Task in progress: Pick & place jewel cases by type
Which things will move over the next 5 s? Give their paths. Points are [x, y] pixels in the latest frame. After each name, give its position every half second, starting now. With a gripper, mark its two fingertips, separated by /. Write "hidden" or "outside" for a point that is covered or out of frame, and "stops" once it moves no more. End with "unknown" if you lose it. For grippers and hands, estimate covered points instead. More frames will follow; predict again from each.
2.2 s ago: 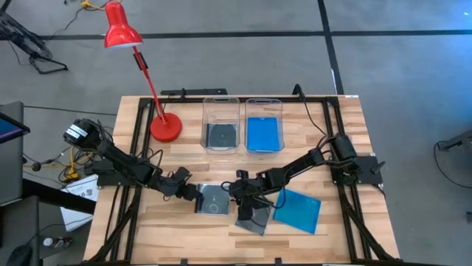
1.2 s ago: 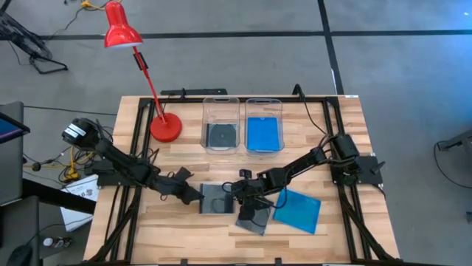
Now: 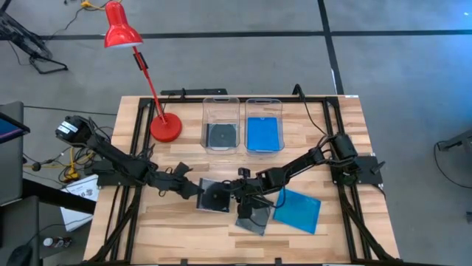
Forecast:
black CD jewel case: [214, 196] [215, 196] [216, 194] [216, 192] [215, 187] [216, 181] [215, 165] [213, 143] [212, 125] [218, 124] [223, 127]
robot's left gripper: [202, 189]/[205, 192] [202, 190]/[204, 191] [203, 190]/[203, 190] [203, 189]/[204, 190] [203, 181]/[204, 182] [203, 176]/[203, 178] [201, 164]/[201, 165] [198, 141]/[198, 142] [198, 124]/[198, 125] [206, 121]/[207, 121] [213, 118]/[214, 118]
robot's right gripper: [232, 194]/[232, 189] [232, 194]/[232, 189] [232, 192]/[232, 187] [237, 183]/[238, 178] [237, 177]/[238, 172] [240, 175]/[241, 170] [241, 174]/[242, 169] stops

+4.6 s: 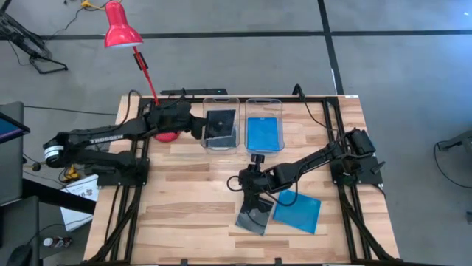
robot's left gripper: [208, 119]/[209, 120] [214, 119]/[215, 120] [214, 122]/[215, 122] [212, 120]/[215, 121] [212, 120]/[215, 121] [217, 122]/[219, 125] [217, 170]/[216, 176] [216, 176]/[216, 182] stops
robot's right gripper: [242, 176]/[243, 171] [244, 175]/[244, 170] [244, 175]/[245, 170] [244, 175]/[245, 170] [244, 175]/[245, 170] [249, 180]/[250, 174] [268, 209]/[269, 203] [309, 213]/[311, 208] [316, 221]/[319, 217] [326, 222]/[329, 218] [315, 216]/[318, 211]

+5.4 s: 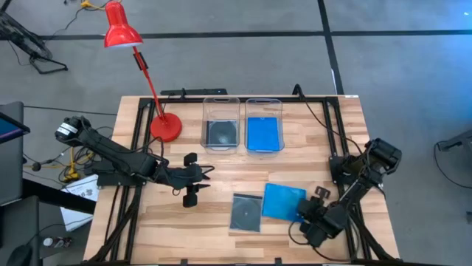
black CD jewel case: [246, 213] [237, 213] [227, 214] [221, 214] [221, 214] [221, 214] [221, 214] [221, 214] [220, 213] stops
blue plastic disc case: [284, 202] [272, 199] [260, 196] [252, 194] [254, 194] [281, 196] stops
robot's left gripper: [211, 180]/[211, 185] [206, 187]/[207, 192] [203, 191]/[203, 197] [202, 188]/[202, 193] [202, 190]/[202, 195] [202, 189]/[203, 195] [204, 184]/[204, 189] [203, 186]/[204, 191] [204, 189]/[205, 194] [203, 190]/[204, 195] [199, 194]/[200, 199]
robot's right gripper: [304, 205]/[306, 201] [284, 194]/[286, 189] [275, 187]/[276, 182] [258, 209]/[258, 203] [259, 209]/[259, 204] [283, 210]/[284, 205] [256, 226]/[255, 220] [242, 241]/[240, 236] [240, 236]/[238, 231] [241, 230]/[239, 225] [238, 224]/[237, 219]

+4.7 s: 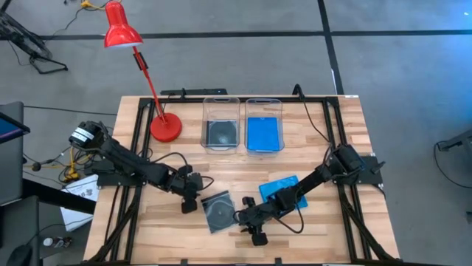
black CD jewel case: [220, 212] [219, 210] [222, 205] [224, 202] [225, 201] [226, 200] stops
robot's left gripper: [200, 190]/[201, 195] [201, 197]/[201, 202] [204, 196]/[205, 201] [204, 195]/[206, 199] [206, 193]/[209, 199] [207, 193]/[210, 199] [213, 187]/[215, 192] [212, 188]/[213, 193] [200, 179]/[204, 183] [202, 178]/[204, 180] [210, 184]/[211, 186]
robot's right gripper: [240, 229]/[239, 223] [237, 221]/[236, 216] [238, 212]/[237, 207] [240, 209]/[240, 204] stops

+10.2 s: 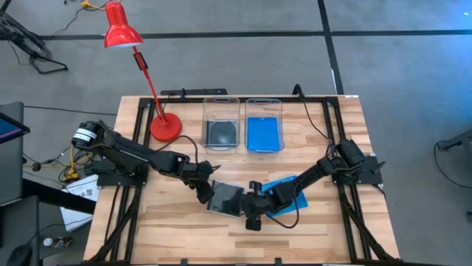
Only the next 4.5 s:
robot's left gripper: [211, 191]/[212, 193] [218, 186]/[219, 188] [220, 190]/[221, 194] [221, 189]/[223, 195] [223, 189]/[225, 194] [221, 187]/[224, 192] [218, 187]/[221, 191] [219, 187]/[220, 190] stops

